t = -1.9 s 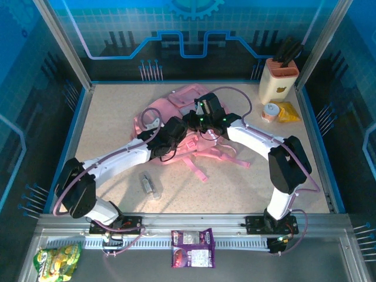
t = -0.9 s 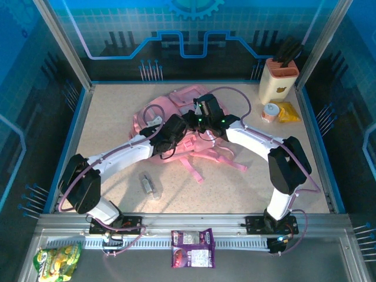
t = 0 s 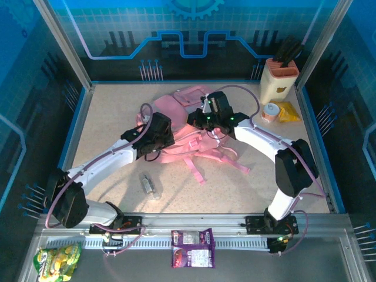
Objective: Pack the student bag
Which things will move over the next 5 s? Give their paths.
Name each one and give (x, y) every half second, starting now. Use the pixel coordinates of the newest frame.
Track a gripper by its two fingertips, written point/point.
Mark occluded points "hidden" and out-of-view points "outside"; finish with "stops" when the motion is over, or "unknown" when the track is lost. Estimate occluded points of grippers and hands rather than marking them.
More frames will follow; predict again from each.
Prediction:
pink backpack: (183, 126) (186, 125) (188, 125) (188, 125) (187, 124) (188, 123) (191, 122) (190, 121) stops
robot's left gripper: (168, 138)/(168, 138) (182, 139)/(182, 139) (200, 142)/(200, 142) (197, 143)/(198, 143) (174, 141)/(174, 141) (198, 142)/(198, 142) (204, 140)/(204, 140) (202, 141)/(202, 141) (180, 143)/(180, 143) (170, 136)/(172, 136) (144, 144)/(159, 140)
robot's right gripper: (187, 121)/(188, 121) (193, 114)/(197, 115) (198, 121)/(207, 126) (202, 125)/(203, 126) (205, 124)/(205, 124) (207, 108)/(215, 112) (213, 123)/(221, 129) (213, 124)/(214, 125) (218, 119)/(218, 119) (215, 119)/(216, 120) (178, 157)/(190, 151)

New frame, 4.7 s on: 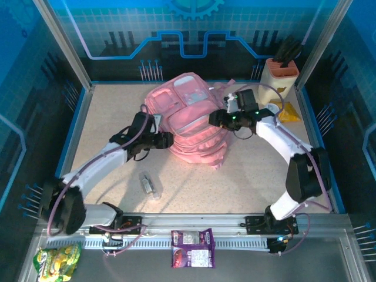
small clear plastic case: (149, 186) (149, 186) (149, 186) (149, 186) (150, 186) (168, 172) (195, 148) (225, 140) (224, 142) (221, 137) (219, 130)
robot's left gripper: (161, 138)/(171, 139) (130, 153)/(146, 144) (113, 159)/(128, 144) (112, 161)/(126, 145) (113, 162)/(126, 145) (116, 159)/(130, 144) (148, 136)/(168, 135) (185, 127)/(201, 141) (190, 120)/(197, 127) (196, 119)/(196, 120) (201, 121)/(202, 121)
robot's right gripper: (209, 121)/(217, 124) (166, 182)/(178, 171) (150, 199)/(163, 183) (153, 196)/(162, 183) (156, 193)/(161, 185) (165, 189)/(169, 182) (200, 158)/(207, 153) (227, 151)/(235, 149) (226, 154)/(233, 152) (218, 146)/(225, 145) (214, 133)/(222, 133)

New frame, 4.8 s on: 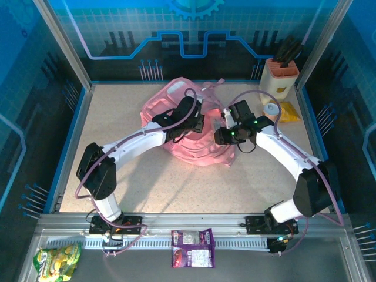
robot's left gripper: (198, 119)/(200, 120) (200, 121)/(201, 120) (199, 121)/(200, 121) (179, 137)/(190, 131) (180, 139)/(184, 134) (192, 137)/(192, 136) (194, 137)/(194, 136) (194, 136)/(194, 136) (194, 136)/(194, 136) (193, 136)/(194, 136) (184, 132)/(185, 132)
robot's right gripper: (217, 139)/(224, 139) (203, 130)/(213, 131) (199, 129)/(204, 132) (215, 139)/(222, 141) (200, 154)/(209, 152) (195, 149)/(202, 149) (198, 147)/(206, 147) (199, 147)/(206, 147) (203, 146)/(207, 146) (204, 147)/(204, 147) (211, 146)/(211, 146)

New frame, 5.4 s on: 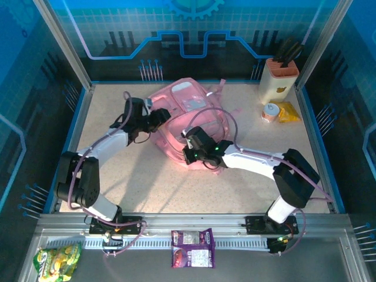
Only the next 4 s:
pink backpack: (189, 123) (187, 125) (183, 125) (179, 127) (178, 129) (178, 127) (178, 126) (179, 125) (181, 125)
robot's left gripper: (165, 122)/(171, 116) (173, 143)/(177, 136) (168, 137)/(168, 137) (145, 129)/(153, 120) (168, 144)/(171, 137) (167, 137)/(167, 137) (121, 137)/(136, 123) (115, 141)/(136, 138) (117, 133)/(137, 131)
robot's right gripper: (186, 151)/(187, 151) (182, 152)/(183, 152) (199, 146)/(199, 146) (187, 148)/(187, 148) (185, 151)/(185, 151) (197, 139)/(198, 139) (233, 119)/(254, 119) (244, 139)/(263, 138) (243, 132)/(262, 129)

